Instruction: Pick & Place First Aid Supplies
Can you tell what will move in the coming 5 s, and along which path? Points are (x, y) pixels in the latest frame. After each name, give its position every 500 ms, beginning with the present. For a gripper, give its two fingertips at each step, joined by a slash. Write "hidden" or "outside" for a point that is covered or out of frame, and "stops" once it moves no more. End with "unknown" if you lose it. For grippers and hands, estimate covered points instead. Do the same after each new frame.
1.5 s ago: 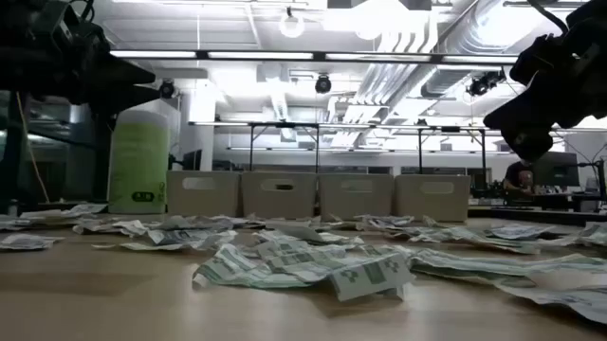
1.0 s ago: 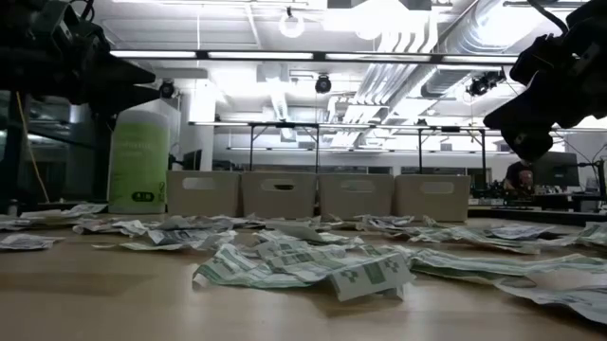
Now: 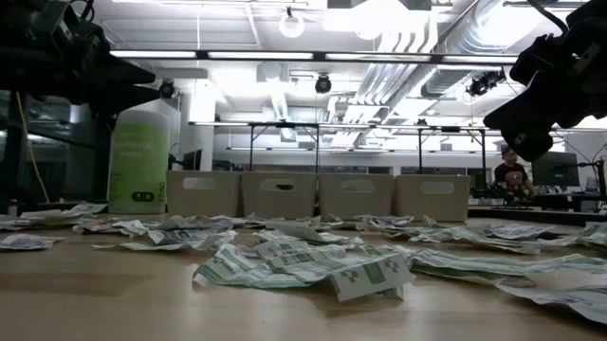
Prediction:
robot's right gripper: (487, 121)/(486, 122) (487, 121)/(486, 122) (487, 121)/(486, 122) (504, 59)/(502, 61) (496, 111)/(495, 112) (463, 147)/(462, 147) (461, 182)/(460, 182) (434, 205)/(430, 203) (439, 214)/(418, 205) (430, 214)/(415, 208) (431, 215)/(417, 209)

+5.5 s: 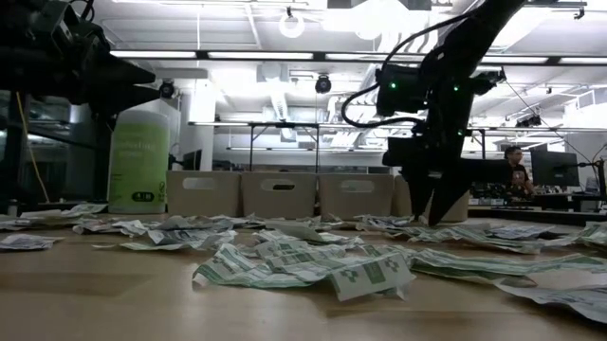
small white wipe packet: (427, 222) (433, 205) (440, 188) (407, 141) (418, 172) hidden hidden hidden hidden hidden hidden
robot's right gripper: (435, 234)/(421, 229) (432, 231)/(431, 231) (434, 180)/(434, 180) (405, 142)/(405, 142) (413, 168)/(413, 168) (413, 180)/(412, 179) (419, 173)/(417, 167) (421, 158)/(422, 158) (414, 184)/(424, 185) (415, 204)/(428, 206) (412, 221)/(425, 227)

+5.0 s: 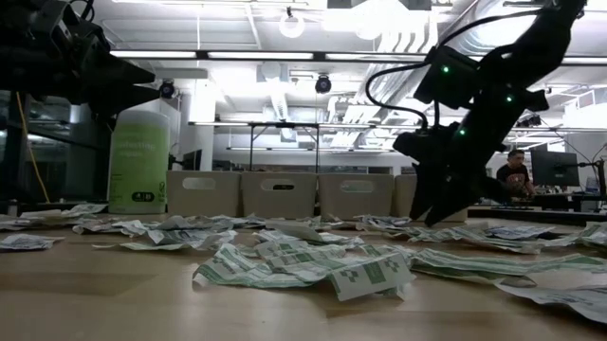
white and blue packet: (389, 221) (389, 221) (389, 221) (388, 221) (385, 220) (380, 196) (372, 151) (374, 165) (362, 182) hidden hidden
robot's right gripper: (412, 221)/(425, 227) (402, 215)/(415, 222) (391, 212)/(412, 224) (392, 218)/(405, 225) (399, 222)/(399, 222) (394, 185)/(394, 186) (375, 132)/(375, 132) (372, 153)/(372, 153) (368, 163)/(368, 163) (367, 155)/(372, 157) (417, 148)/(423, 152)

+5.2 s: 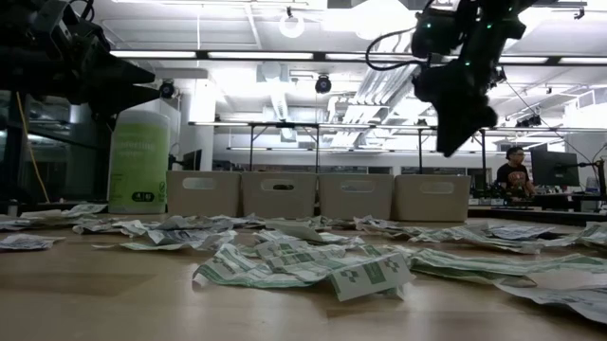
flat white first aid packet: (580, 236) (580, 236) (580, 236) (580, 236) (580, 236) (580, 236) (580, 237) (572, 227) (554, 202) (524, 174) (456, 151)
robot's right gripper: (441, 153)/(448, 157) (502, 157)/(510, 161) (582, 184)/(594, 185) (595, 182)/outside outside (603, 216)/outside outside outside outside (547, 164)/(548, 164) (474, 153)/(474, 153)

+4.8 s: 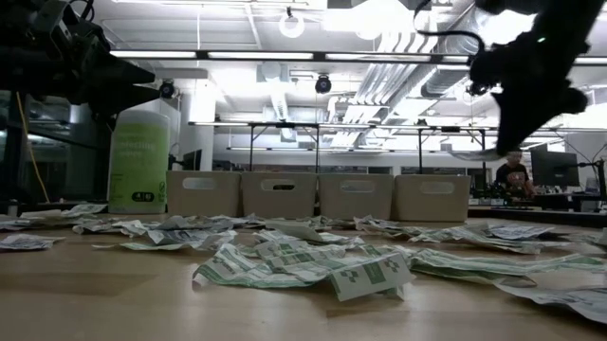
flat white first aid packet: (476, 154) (426, 147) (424, 151) (433, 185) hidden hidden hidden hidden hidden hidden hidden
robot's right gripper: (498, 154)/(498, 154) (440, 144)/(440, 144) (431, 146)/(431, 146) (438, 174)/(438, 174) (435, 177)/(434, 175) (437, 166)/(443, 161) (479, 150)/(484, 156) (542, 175)/(547, 179) (593, 203)/(596, 210) outside outside

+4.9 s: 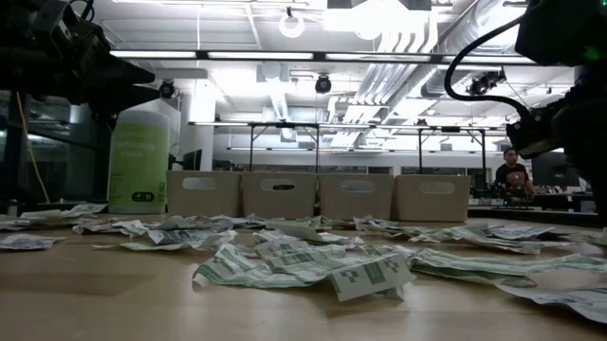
crinkled white first aid packet: (599, 238) (604, 232) (534, 194) (463, 156) (438, 154) (441, 177) hidden hidden hidden hidden hidden
robot's right gripper: outside outside (514, 130)/(514, 130) (449, 134)/(449, 134) (410, 143)/(410, 143) (434, 175)/(434, 175) (438, 183)/(439, 182) (460, 165)/(470, 168) (548, 171)/(548, 174) outside outside

